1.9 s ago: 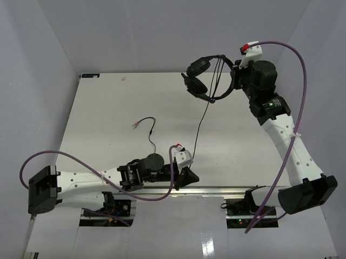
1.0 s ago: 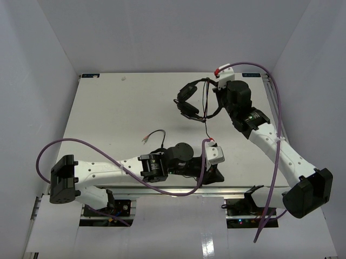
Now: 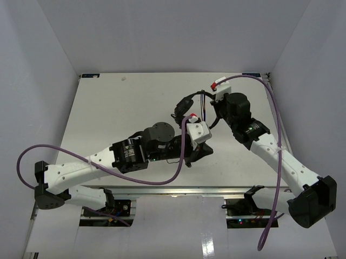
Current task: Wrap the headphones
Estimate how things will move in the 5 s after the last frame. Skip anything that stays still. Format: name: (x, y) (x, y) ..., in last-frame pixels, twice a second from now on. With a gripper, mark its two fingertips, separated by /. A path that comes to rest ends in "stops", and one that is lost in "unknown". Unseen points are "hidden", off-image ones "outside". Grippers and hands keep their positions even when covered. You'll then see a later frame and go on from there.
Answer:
black headphones with cable: (195, 112) (195, 117) (195, 122) (192, 130) (191, 132) (191, 133) (190, 137) (188, 135) (191, 132) (191, 120) (195, 109)
robot's left gripper: (213, 150)/(213, 150) (216, 135)/(216, 135) (200, 120)/(200, 120) (196, 108)/(196, 108) (186, 98)/(186, 98) (192, 99)/(192, 99) (183, 104)/(183, 104) (186, 108)/(186, 108) (184, 118)/(184, 118) (180, 122)/(180, 123) (187, 126)/(188, 127)
robot's right gripper: (215, 102)/(216, 101) (211, 106)/(213, 105) (213, 108)/(215, 107) (208, 114)/(209, 113) (205, 116)/(206, 114) (205, 118)/(206, 116) (201, 118)/(202, 117) (199, 117)/(200, 116) (203, 114)/(204, 113) (206, 104)/(207, 102) (210, 93)/(211, 92)

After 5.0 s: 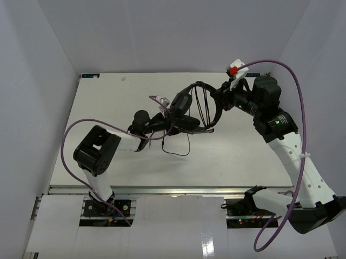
black headphones with cable: (195, 108) (197, 103) (201, 94) (204, 86) (208, 89) (205, 99) (200, 109) (199, 116) (197, 123) (194, 130) (192, 131)
robot's left gripper: (189, 126)/(190, 127) (204, 136)/(206, 139) (200, 157)/(201, 159) (206, 170)/(206, 170) (213, 173)/(213, 173) (220, 161)/(220, 161) (216, 138)/(216, 138) (205, 120)/(205, 120) (191, 109)/(191, 109) (187, 107)/(187, 107) (184, 102)/(184, 102)
robot's right gripper: (211, 93)/(212, 91) (213, 89)/(215, 88) (220, 80)/(222, 79) (226, 77)/(228, 77) (231, 81)/(232, 81) (226, 91)/(228, 90) (220, 102)/(221, 101) (218, 103)/(219, 102) (212, 106)/(213, 105) (206, 111)/(207, 110) (203, 112)/(204, 111)

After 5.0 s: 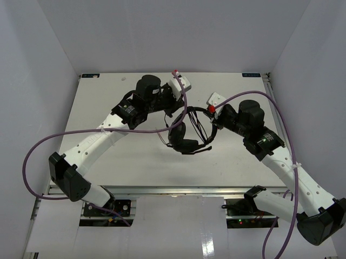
black headphones with cable: (192, 131) (192, 131) (193, 138) (192, 128) (192, 119) (194, 112) (195, 106) (197, 101) (200, 102) (202, 102) (199, 105)
robot's left gripper: (184, 102)/(184, 102) (187, 101)/(187, 101) (174, 106)/(175, 108) (179, 116)/(181, 118) (189, 127)/(191, 130) (192, 135)/(193, 136) (194, 145)/(194, 145) (202, 151)/(202, 151) (214, 155)/(214, 155) (214, 151)/(214, 151) (212, 140)/(212, 140)
robot's right gripper: (203, 112)/(204, 110) (203, 112)/(204, 110) (200, 115)/(201, 113) (201, 107)/(202, 105) (204, 98)/(205, 97) (205, 95)/(206, 94) (209, 92)/(210, 91) (214, 91)/(215, 90) (220, 95)/(222, 94) (223, 95)/(225, 94) (219, 96)/(221, 95)

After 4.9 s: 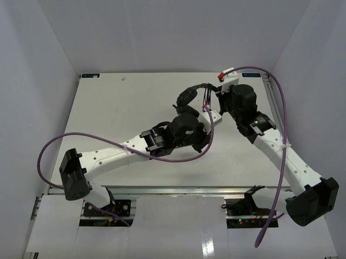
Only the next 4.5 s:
black headphones with cable: (199, 105) (198, 108) (197, 112) (197, 113) (198, 114) (198, 117) (186, 125) (180, 131) stops
robot's left gripper: (212, 140)/(212, 140) (211, 142)/(211, 143) (209, 133)/(209, 133) (208, 125)/(208, 125) (191, 110)/(193, 111) (182, 97)/(184, 98) (151, 106)/(165, 112) (137, 124)/(151, 132) (135, 129)/(149, 137) (139, 133)/(152, 141)
robot's right gripper: (220, 95)/(221, 95) (219, 98)/(221, 97) (218, 102)/(219, 101) (217, 102)/(219, 101) (218, 103)/(219, 102) (217, 105)/(218, 104) (205, 114)/(206, 113) (192, 123)/(193, 122) (192, 118)/(204, 109) (219, 117)/(237, 106)

